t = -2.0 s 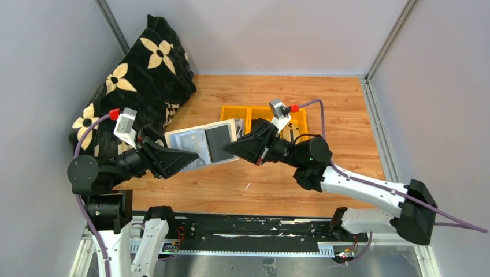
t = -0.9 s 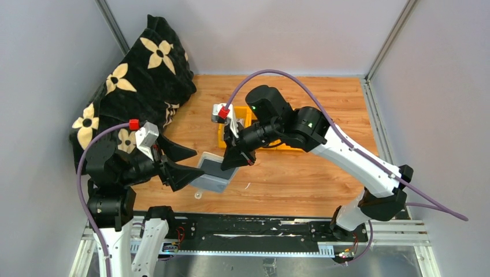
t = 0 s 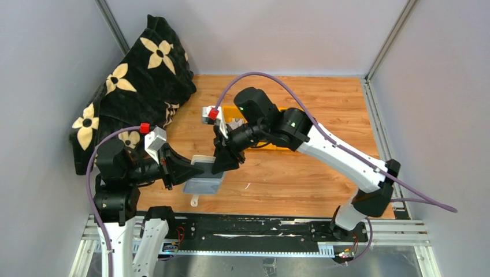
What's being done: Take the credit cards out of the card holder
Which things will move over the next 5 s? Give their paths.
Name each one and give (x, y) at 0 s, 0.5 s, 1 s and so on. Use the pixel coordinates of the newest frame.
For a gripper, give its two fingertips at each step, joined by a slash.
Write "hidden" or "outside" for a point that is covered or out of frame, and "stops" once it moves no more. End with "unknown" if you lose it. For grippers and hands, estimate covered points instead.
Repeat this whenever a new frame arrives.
beige card holder with clear sleeves: (205, 175) (206, 163) (208, 158) (219, 167) (229, 179) (232, 185) (233, 182) (234, 180) (231, 181) (229, 181) (226, 170)
dark grey credit card: (207, 170) (207, 157) (205, 151) (213, 161) (220, 175) (222, 183) (222, 180) (221, 179) (219, 182) (218, 181) (219, 171)
robot's left gripper: (203, 168)/(203, 168) (201, 151)/(201, 151) (197, 143)/(202, 153) (202, 150)/(208, 164) (216, 173)/(218, 189) (218, 183)/(219, 189) (218, 187)/(218, 187) (220, 180)/(220, 185) (221, 187)/(221, 190) (221, 187)/(221, 188) (222, 177)/(223, 177)
robot's right gripper: (212, 172)/(212, 166) (217, 154)/(216, 148) (216, 146)/(216, 146) (227, 163)/(227, 163) (234, 176)/(234, 176) (227, 180)/(227, 180) (230, 188)/(230, 182) (231, 179)/(231, 179) (228, 179)/(228, 179) (228, 177)/(229, 171) (240, 153)/(241, 149)

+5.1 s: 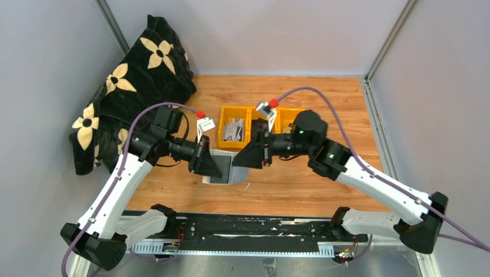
beige card holder with clear sleeves: (225, 168) (224, 165) (222, 165) (221, 165) (220, 165) (220, 165) (220, 166) (220, 166) (220, 167) (216, 166) (215, 165)
robot's right gripper: (232, 162)/(233, 159) (225, 166)/(227, 163) (226, 167)/(228, 164) (224, 169)/(226, 166) (219, 167)/(220, 166) (223, 166)/(223, 166) (228, 167)/(228, 167) (230, 166)/(229, 166) (229, 167)/(229, 167) (232, 169)/(232, 169) (228, 171)/(227, 169)

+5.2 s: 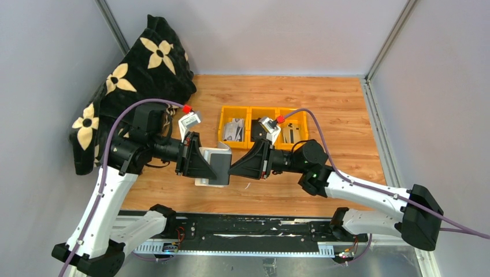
beige card holder with clear sleeves: (214, 165) (217, 165) (218, 165) (220, 167) (221, 167) (221, 167) (221, 167) (222, 167) (224, 168) (222, 168) (215, 168)

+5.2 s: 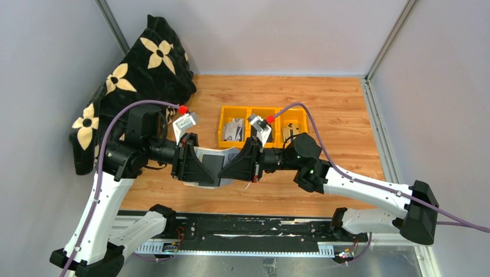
robot's right gripper: (218, 174)/(218, 174) (221, 175)/(221, 175) (224, 176)/(223, 173) (219, 178)/(217, 173) (213, 178)/(212, 177) (211, 168)/(211, 168) (219, 167)/(219, 167) (224, 167)/(224, 167) (225, 168)/(225, 167) (234, 167)/(233, 163) (223, 170)/(221, 165)

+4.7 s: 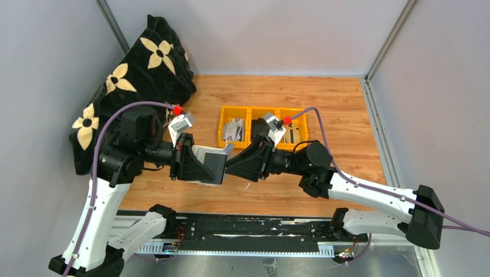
beige card holder with clear sleeves: (210, 164) (213, 167) (215, 166) (218, 165) (214, 164) (217, 164) (220, 163) (219, 156) (222, 159) (219, 162) (216, 165)
robot's left gripper: (214, 177)/(213, 178) (212, 180)/(212, 181) (214, 177)/(213, 178) (214, 174)/(213, 177) (214, 174)/(213, 176) (214, 172)/(214, 173) (214, 169)/(214, 170) (216, 162)/(215, 163) (215, 163)/(215, 164) (214, 168)/(213, 169) (215, 170)/(214, 176)
robot's right gripper: (225, 169)/(224, 164) (219, 171)/(219, 170) (223, 168)/(223, 168) (224, 167)/(224, 167) (222, 166)/(222, 166) (227, 169)/(227, 169) (227, 171)/(227, 171) (226, 177)/(226, 175) (243, 174)/(247, 150) (231, 175)/(231, 173) (234, 176)/(234, 175)

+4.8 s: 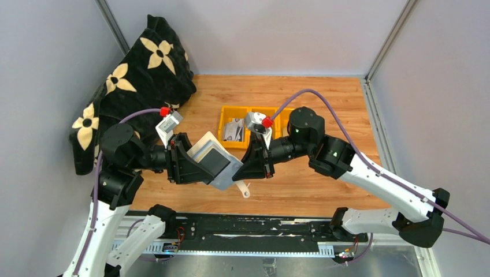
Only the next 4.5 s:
beige card holder with clear sleeves: (214, 161) (218, 174) (220, 183) (219, 179) (216, 178) (218, 168) stops
dark grey credit card: (211, 165) (212, 177) (213, 185) (214, 183) (211, 182) (216, 172) (216, 169) (216, 169) (218, 168) (221, 169)
robot's left gripper: (215, 171)/(214, 176) (214, 173)/(214, 178) (214, 181)/(214, 182) (216, 179)/(216, 179) (213, 178)/(213, 178) (217, 167)/(217, 167) (217, 163)/(217, 163) (215, 161)/(216, 161) (217, 164)/(216, 167) (216, 166)/(215, 167)
robot's right gripper: (232, 177)/(232, 177) (239, 185)/(239, 184) (240, 188)/(240, 188) (243, 176)/(243, 161) (231, 175)/(230, 160) (236, 163)/(236, 150) (225, 171)/(224, 163) (219, 160)/(219, 160) (225, 161)/(225, 161) (230, 161)/(230, 161)

